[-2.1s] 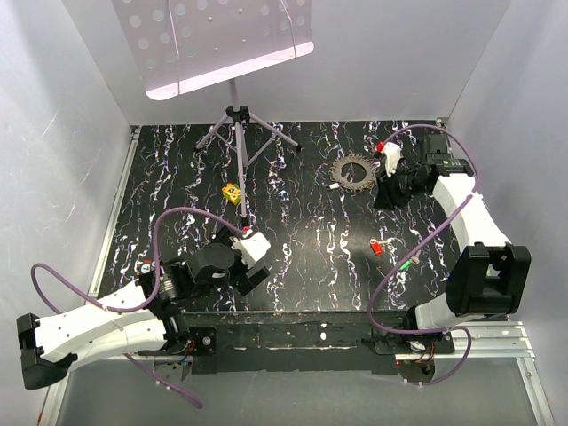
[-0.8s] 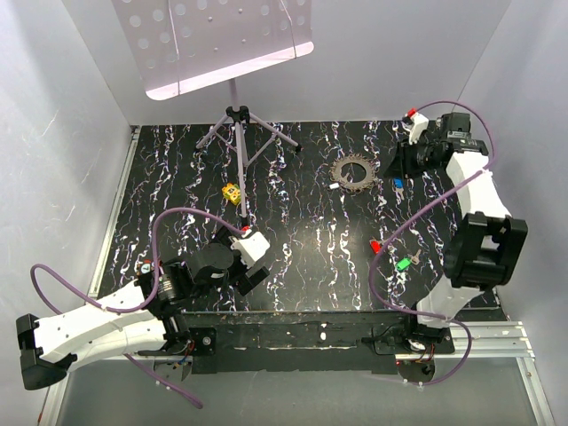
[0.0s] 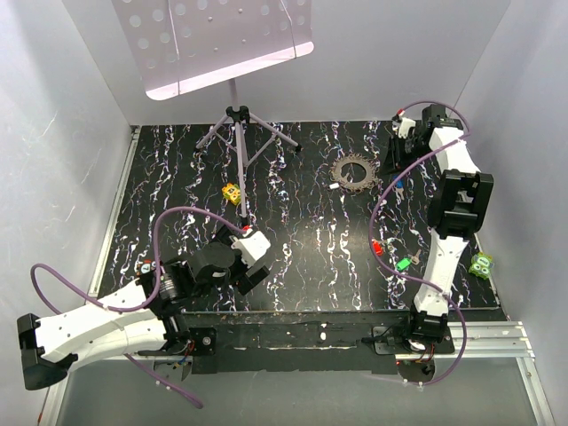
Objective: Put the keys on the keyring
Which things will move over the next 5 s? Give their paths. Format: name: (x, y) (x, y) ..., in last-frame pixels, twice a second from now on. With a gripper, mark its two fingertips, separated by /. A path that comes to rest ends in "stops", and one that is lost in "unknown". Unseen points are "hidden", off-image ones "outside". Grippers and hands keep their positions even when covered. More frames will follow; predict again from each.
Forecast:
robot's right gripper: (380, 172)/(384, 173) (377, 176)/(381, 177) (375, 181)/(379, 182) (374, 179)/(377, 180) (370, 179)/(374, 180) (360, 183)/(364, 184) (357, 186)/(361, 186) (359, 187)/(361, 187) (361, 185)/(361, 185) (358, 191)/(358, 191) (356, 197)/(357, 197)

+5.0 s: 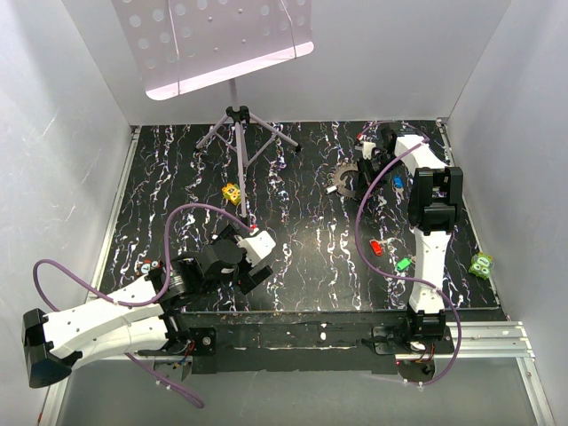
large metal keyring disc: (351, 180) (351, 181) (348, 189) (330, 222) (309, 238) (302, 247) (303, 260) (303, 258) (305, 264) (304, 265) (299, 266)
robot's left gripper: (238, 242)/(259, 269) (239, 242)/(260, 269) (238, 242)/(259, 268) (244, 240)/(263, 272) (283, 252)/(294, 283) (293, 253)/(300, 270) (296, 250)/(302, 261) (297, 249)/(301, 256) (296, 245)/(300, 250) (300, 249)/(301, 250) (298, 251)/(298, 251)
robot's right gripper: (356, 197)/(357, 197) (357, 197)/(357, 197) (354, 184)/(354, 184) (330, 205)/(330, 205) (311, 234)/(311, 234) (303, 245)/(303, 245) (301, 246)/(301, 246) stops

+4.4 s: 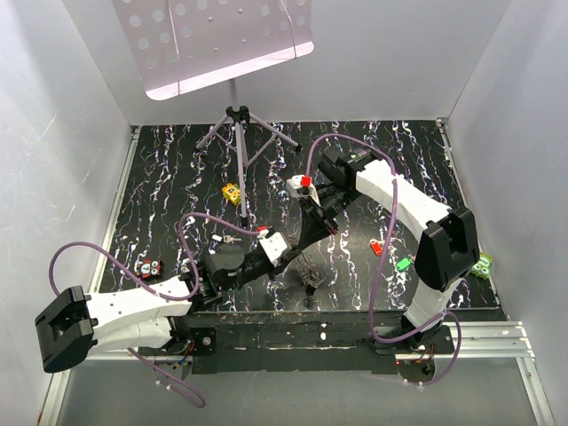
large metal keyring disc: (304, 265) (300, 266) (296, 267) (288, 266) (288, 266) (291, 266) (296, 268) (305, 256) (307, 258) (307, 264) (305, 264)
robot's left gripper: (299, 248)/(301, 250) (299, 250)/(299, 250) (290, 253)/(290, 253) (288, 256)/(288, 256) (290, 254)/(290, 254) (291, 254)/(291, 254) (289, 253)/(293, 259) (267, 244)/(286, 271) (288, 244)/(299, 261) (301, 242)/(309, 255) (304, 245)/(307, 251)
robot's right gripper: (299, 248)/(299, 248) (298, 248)/(298, 248) (307, 247)/(303, 241) (308, 253)/(302, 241) (300, 256)/(295, 247) (296, 257)/(293, 252) (294, 255)/(294, 255) (305, 241)/(305, 241) (311, 247)/(311, 247) stops

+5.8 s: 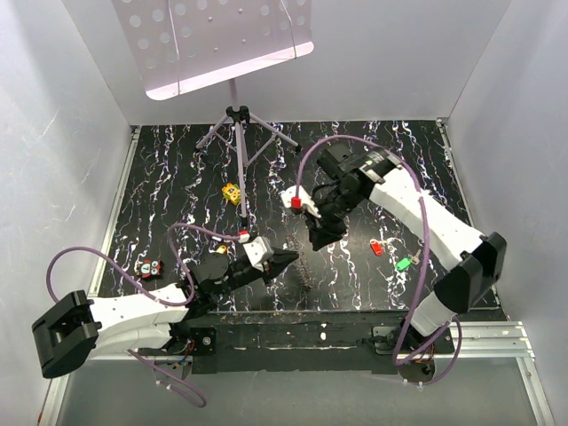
robot's left gripper: (298, 254)/(298, 254) (292, 253)/(292, 253) (293, 254)/(293, 254) (294, 253)/(294, 253) (293, 253)/(293, 253) (291, 251)/(293, 256) (272, 237)/(290, 264) (287, 236)/(302, 257) (298, 237)/(304, 248) (303, 241)/(305, 245) (304, 243)/(304, 243)
robot's right gripper: (313, 250)/(310, 243) (319, 261)/(310, 243) (303, 252)/(297, 244) (299, 256)/(295, 250) (295, 254)/(295, 254) (299, 258)/(299, 258) (307, 245)/(307, 245) (309, 242)/(309, 242) (308, 244)/(308, 244) stops

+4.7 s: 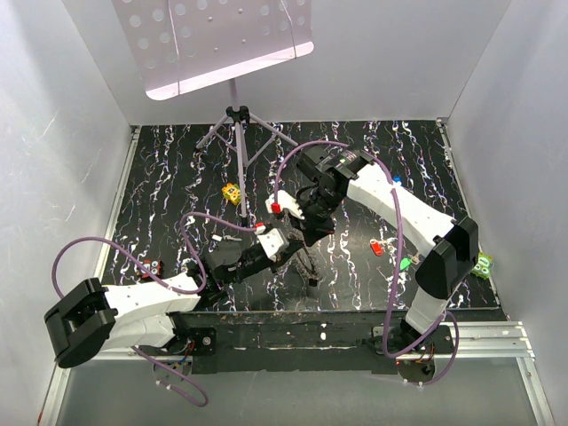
large metal keyring disc: (304, 256) (304, 256) (292, 254) (291, 243) (291, 245) (288, 246) (291, 244) (288, 243) (283, 245) (283, 237) (282, 238)
robot's left gripper: (304, 243)/(304, 243) (302, 243)/(302, 243) (288, 241)/(288, 241) (281, 230)/(281, 230) (283, 232)/(283, 232) (283, 232)/(283, 232) (283, 232)/(283, 232) (281, 233)/(281, 233) (279, 229)/(279, 229) (276, 225)/(276, 225) (273, 222)/(273, 222)
robot's right gripper: (307, 246)/(307, 246) (307, 248)/(305, 244) (313, 255)/(309, 243) (303, 238)/(298, 226) (294, 230)/(290, 223) (290, 233)/(288, 227) (287, 232)/(286, 229) (292, 237)/(288, 227) (291, 238)/(290, 226) (287, 237)/(287, 231) (287, 233)/(287, 233)

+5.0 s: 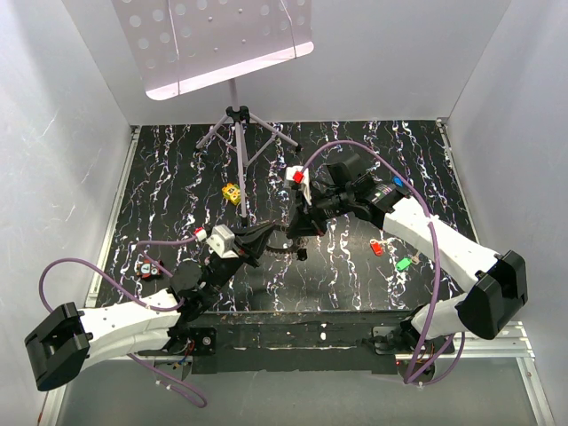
large metal keyring disc: (282, 238) (282, 236) (275, 233) (281, 239) (287, 246) (289, 249) (291, 250) (297, 251) (303, 252) (311, 260) (312, 260)
robot's left gripper: (273, 222)/(273, 222) (274, 219)/(274, 219) (271, 215)/(271, 215) (275, 216)/(275, 216) (285, 230)/(285, 230) (289, 232)/(289, 232) (289, 232)/(289, 232) (284, 226)/(290, 234) (261, 226)/(282, 248) (288, 237)/(303, 261) (304, 237)/(311, 250)
robot's right gripper: (287, 233)/(287, 233) (285, 233)/(285, 233) (280, 241)/(282, 229) (303, 229)/(299, 198) (301, 231)/(297, 218) (294, 234)/(292, 227) (292, 236)/(291, 232) (292, 235)/(292, 235) (305, 241)/(305, 241) (316, 246)/(316, 246) (316, 246)/(316, 246)

